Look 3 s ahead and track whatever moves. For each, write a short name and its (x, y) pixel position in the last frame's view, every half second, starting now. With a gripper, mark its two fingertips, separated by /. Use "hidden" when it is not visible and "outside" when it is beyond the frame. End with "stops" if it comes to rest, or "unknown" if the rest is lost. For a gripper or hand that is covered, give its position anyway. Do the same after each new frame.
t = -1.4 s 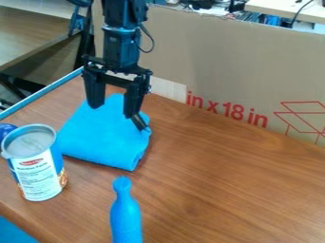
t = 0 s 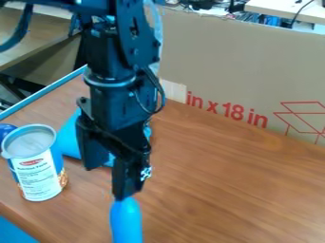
blue plastic bottle: (126, 224) (128, 223) (123, 209) (152, 157) (212, 130) (212, 127) (212, 126)
black robot gripper: (93, 168)/(123, 198) (106, 189)/(134, 221) (106, 186)/(124, 205) (134, 138)/(149, 148) (201, 116)/(214, 124) (203, 110)/(215, 118) (192, 107)/(217, 121)

